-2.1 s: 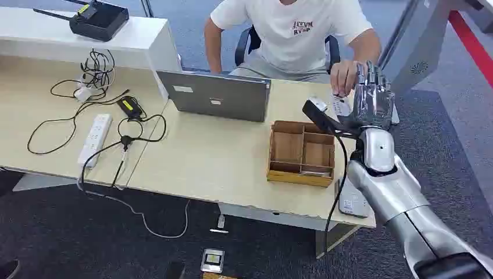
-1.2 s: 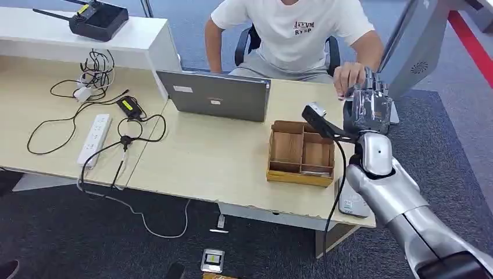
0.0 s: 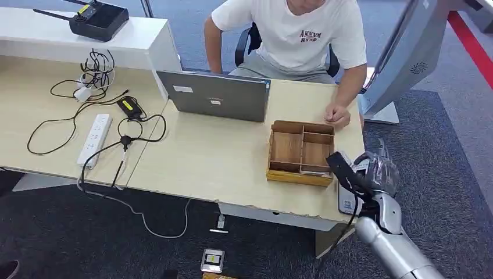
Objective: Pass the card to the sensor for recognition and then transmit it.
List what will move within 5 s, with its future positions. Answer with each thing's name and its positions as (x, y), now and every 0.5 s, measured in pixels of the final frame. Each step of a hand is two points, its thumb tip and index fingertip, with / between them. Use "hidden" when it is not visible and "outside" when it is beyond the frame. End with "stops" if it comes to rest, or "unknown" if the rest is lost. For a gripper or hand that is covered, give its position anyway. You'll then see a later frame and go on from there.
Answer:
white ID card: (361, 166) (361, 176) (361, 185) (357, 180) (351, 126) (338, 103) (327, 94) (333, 101) (336, 107) stops
robot hand: (354, 163)/(371, 156) (354, 173)/(371, 167) (354, 183)/(371, 177) (349, 177)/(365, 170) (344, 120)/(361, 107) (331, 99)/(346, 85) (322, 89)/(336, 75) (334, 86)/(341, 59) (365, 126)/(385, 78) (374, 156)/(393, 115) (322, 167)/(334, 113)
human hand: (327, 116)/(329, 121) (326, 117)/(329, 122) (325, 119)/(330, 124) (324, 119)/(328, 124) (326, 96)/(329, 111) (321, 90)/(326, 105) (316, 88)/(320, 99) (332, 96)/(336, 101) (332, 99)/(339, 109) (324, 100)/(329, 110) (297, 108)/(300, 117)

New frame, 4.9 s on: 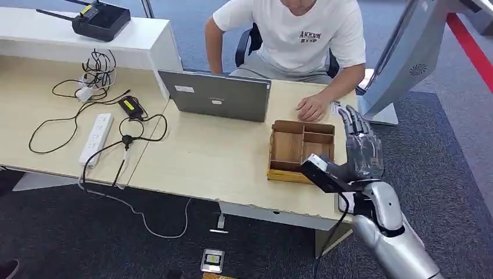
robot hand: (327, 166)/(341, 109) (299, 174)/(303, 128) (307, 179)/(313, 135) (311, 182)/(318, 141) (309, 184)/(316, 143) (310, 185)/(317, 144) (311, 184)/(320, 145) (313, 179)/(319, 150) (313, 172)/(317, 155) (313, 170)/(319, 153) (313, 168)/(320, 152)

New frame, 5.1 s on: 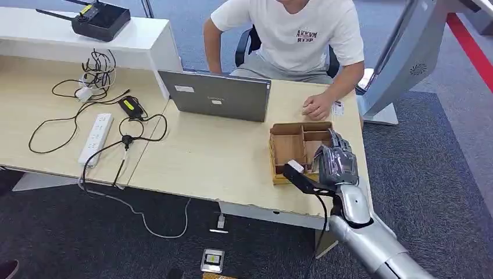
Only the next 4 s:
tan printed card: (318, 163) (342, 116) (345, 108) hidden hidden (320, 99) (307, 111) (309, 116) (298, 91)
robot hand: (313, 168)/(320, 152) (340, 113)/(355, 102) (344, 104)/(359, 92) (325, 80)/(344, 45) (328, 83)/(344, 52) (333, 110)/(348, 67) (365, 117)/(389, 73) outside outside
human hand: (303, 106)/(303, 113) (327, 86)/(333, 103) (334, 97)/(329, 112) (316, 92)/(317, 106) (321, 92)/(313, 102) (322, 100)/(321, 109) (315, 116)/(313, 128) (318, 119)/(317, 131) (300, 95)/(297, 103)

